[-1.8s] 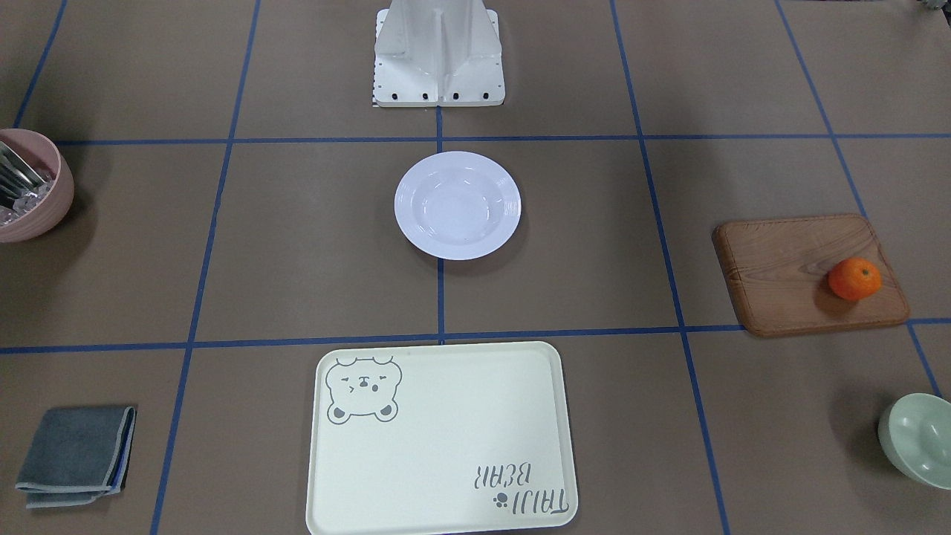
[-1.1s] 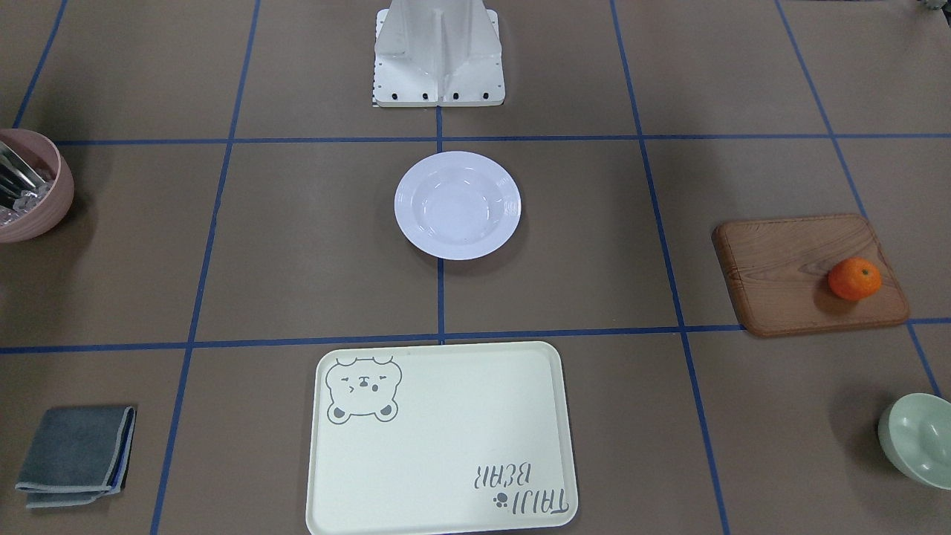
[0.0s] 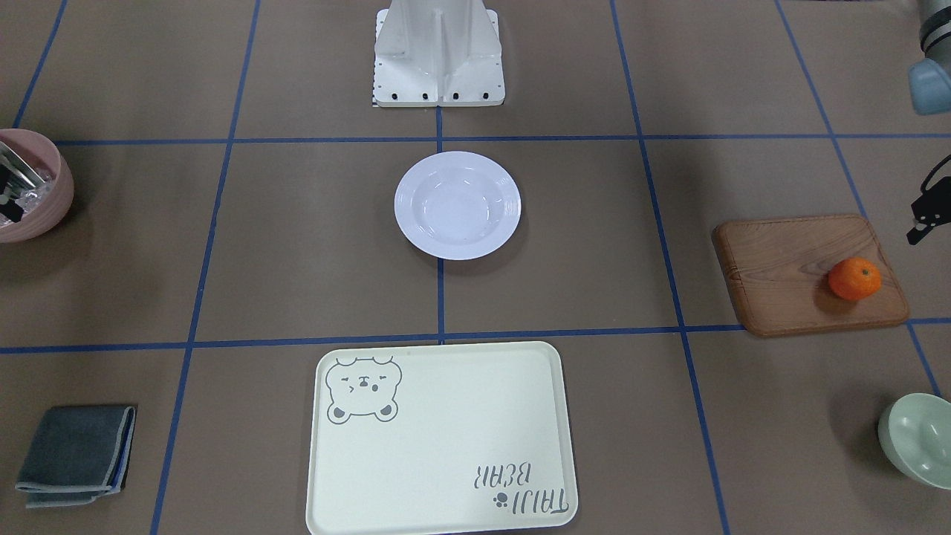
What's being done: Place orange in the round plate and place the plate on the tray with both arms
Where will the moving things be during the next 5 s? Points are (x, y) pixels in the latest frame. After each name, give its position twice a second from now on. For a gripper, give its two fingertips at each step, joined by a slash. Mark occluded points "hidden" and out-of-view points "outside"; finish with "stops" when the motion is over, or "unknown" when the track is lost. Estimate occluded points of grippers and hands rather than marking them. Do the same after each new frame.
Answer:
orange: (854, 279) (854, 279) (853, 279) (848, 279) (812, 275) (708, 263) (609, 246) (521, 222) (461, 207) stops
robot's left gripper: outside/(911, 242) (921, 269)/(866, 256) (892, 278)/(839, 267) (879, 284)/(829, 272) (849, 283)/(810, 271) (775, 267)/(735, 260) (605, 246)/(565, 244) (496, 211)/(457, 212) (481, 209)/(444, 210) (479, 198)/(429, 198) (518, 206)/(463, 202)
robot's right gripper: (19, 219)/outside (73, 226)/(7, 247) (75, 227)/(9, 247) (75, 229)/(9, 249) (75, 229)/(9, 250) (77, 230)/(11, 252) (77, 230)/(12, 253) (95, 232)/(32, 252) (101, 232)/(39, 252) (115, 234)/(57, 249) (173, 238)/(120, 247)

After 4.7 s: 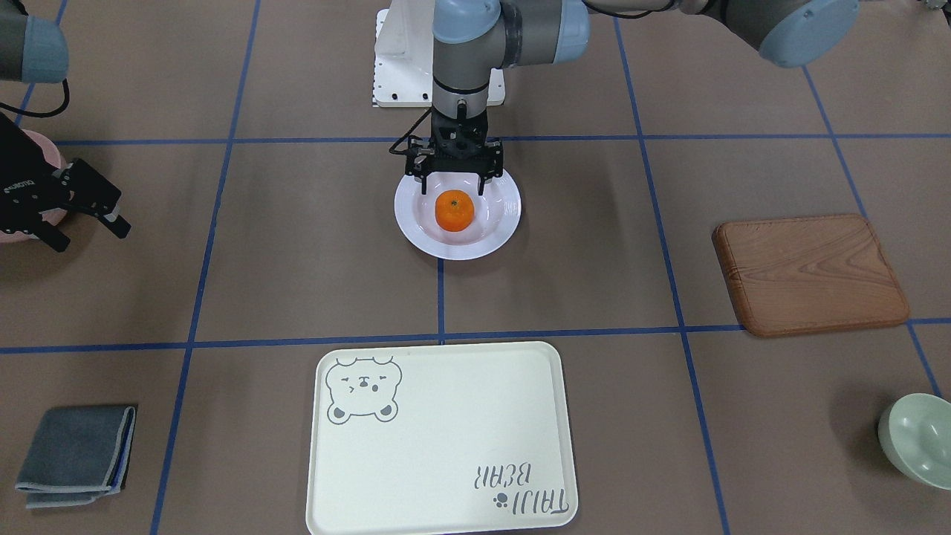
orange: (455, 211) (455, 211) (455, 211) (455, 211) (455, 211) (455, 211) (455, 211) (455, 212) (454, 214) (463, 224) (484, 240)
white round plate: (458, 205) (458, 205) (458, 205) (458, 205) (458, 205) (458, 205) (458, 205) (458, 206) (458, 209) (460, 215) (465, 223)
robot's left gripper: (479, 195)/(428, 193) (561, 218)/(505, 212) (735, 258)/(674, 245) outside/(889, 237) outside outside outside outside outside outside outside
robot's right gripper: (127, 234)/(70, 247) (216, 240)/(165, 248) (331, 221)/(286, 227) (386, 185)/(348, 191) (421, 163)/(386, 170) (422, 172)/(387, 171) (423, 177)/(392, 174) (426, 184)/(401, 181) (418, 189)/(407, 188) (419, 196)/(411, 196) (420, 200)/(419, 200)

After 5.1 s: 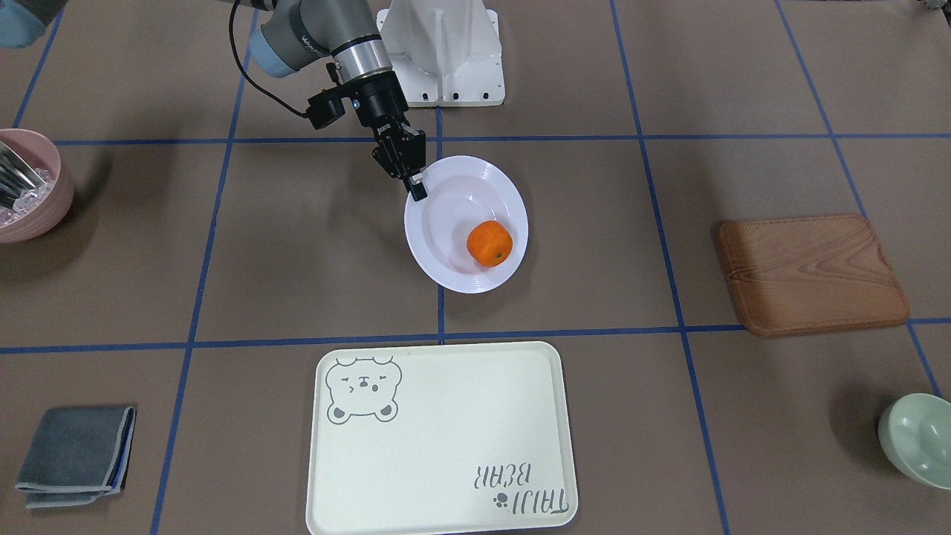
orange: (489, 244) (486, 261) (479, 308) (460, 426) (455, 472) (460, 467) (457, 462) stops
white round plate: (467, 224) (464, 247) (457, 296) (442, 405) (440, 450) stops
robot's right gripper: (421, 200)/(419, 201) (424, 202)/(422, 203) (408, 253)/(407, 253) (399, 357)/(398, 357) (402, 411)/(402, 410) (417, 389)/(409, 380) (442, 357)/(400, 343) (404, 337)/(346, 326) (279, 310)/(207, 315) (70, 296)/outside outside

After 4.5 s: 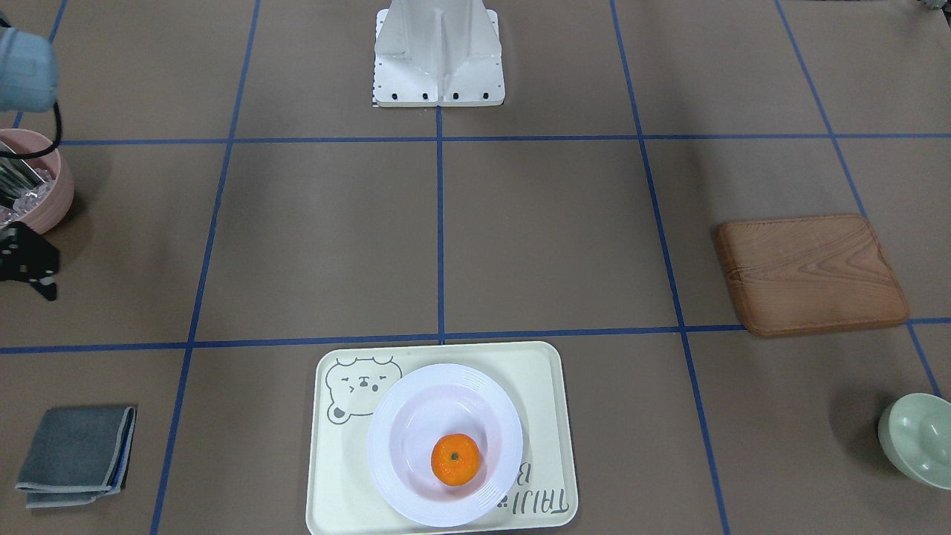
robot's right gripper: (51, 295)/outside outside outside outside outside outside stops

